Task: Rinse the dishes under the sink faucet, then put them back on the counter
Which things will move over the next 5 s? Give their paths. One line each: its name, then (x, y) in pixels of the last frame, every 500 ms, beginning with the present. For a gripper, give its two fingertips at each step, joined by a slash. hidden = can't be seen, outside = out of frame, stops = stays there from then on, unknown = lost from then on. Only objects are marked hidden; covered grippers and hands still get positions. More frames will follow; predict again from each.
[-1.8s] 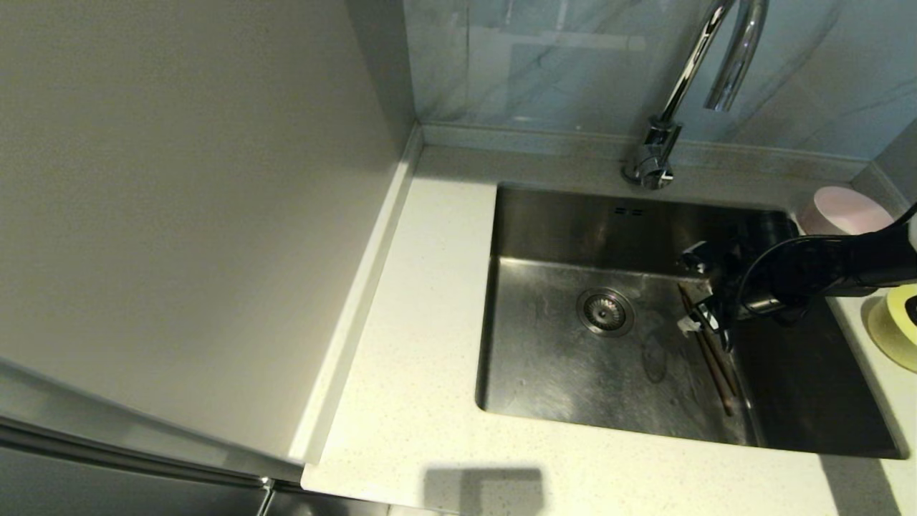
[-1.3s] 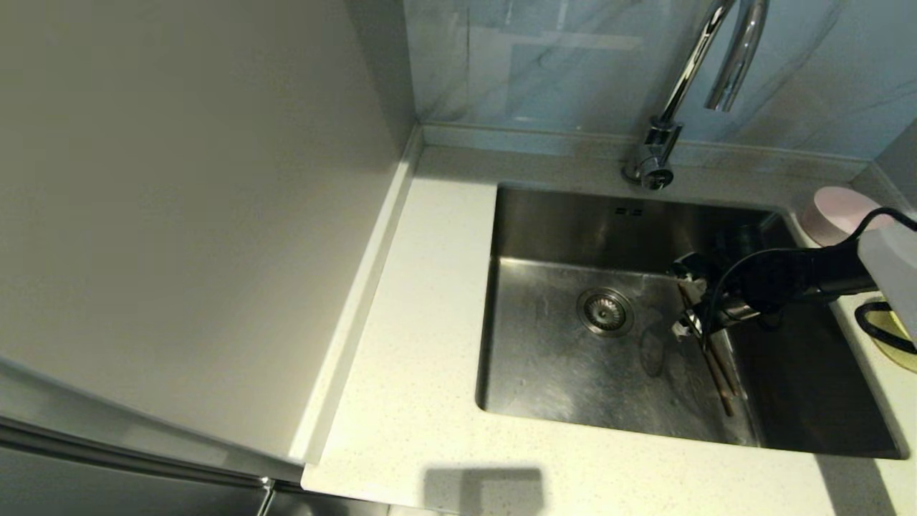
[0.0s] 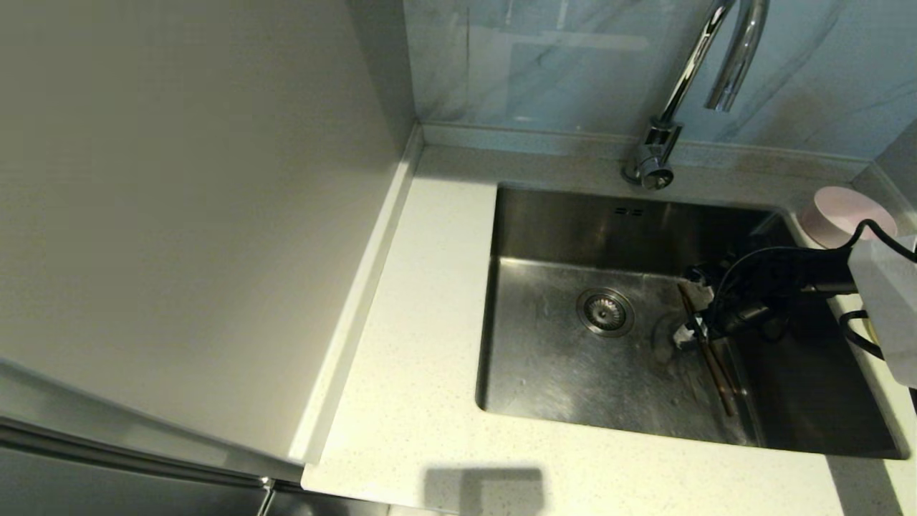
brown wooden chopstick: (704, 348) (704, 348) (703, 348) (702, 348) (713, 342) (727, 334) (731, 329) (726, 320) (719, 307) (747, 235) (779, 185)
brown wooden chopstick: (709, 347) (709, 347) (708, 348) (706, 351) (715, 346) (729, 340) (733, 336) (728, 328) (721, 314) (748, 243) (778, 196)
robot's right gripper: (681, 344)/(726, 332) (678, 350)/(723, 337) (688, 349)/(711, 342) (698, 347)/(701, 346) (709, 337)/(712, 336) (726, 335)/(730, 334) (735, 329)/(739, 328) (712, 326)/(716, 326) (715, 305)/(719, 305) (735, 258)/(740, 257) (780, 186)/(785, 186)

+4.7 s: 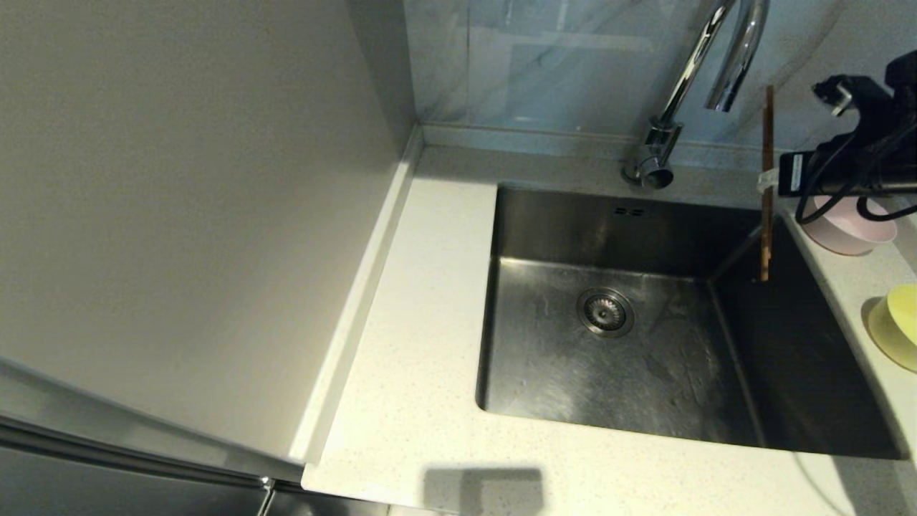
brown wooden chopstick: (767, 181) (789, 189) (817, 145) (870, 101) (908, 84) (905, 132) (905, 179) (886, 213) (818, 186) (805, 187) (801, 188)
brown wooden chopstick: (767, 189) (788, 201) (811, 163) (867, 117) (907, 97) (905, 144) (905, 189) (905, 263) (862, 236) stops
robot's right gripper: (764, 189)/(769, 188) (785, 200)/(790, 199) (809, 156)/(814, 155) (851, 139)/(858, 139) outside outside outside outside outside outside (896, 183)/(898, 183)

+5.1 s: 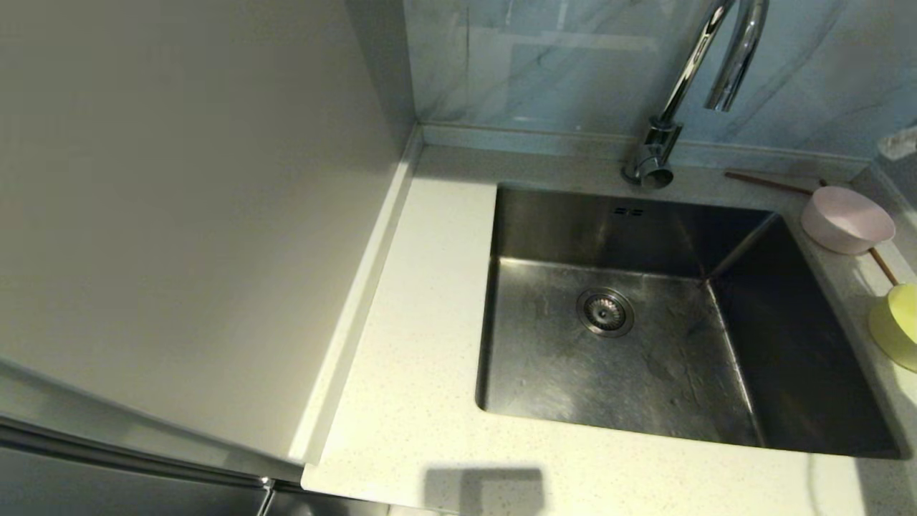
robot's right gripper: (896, 149)/(899, 149) outside outside outside outside outside outside outside outside stops

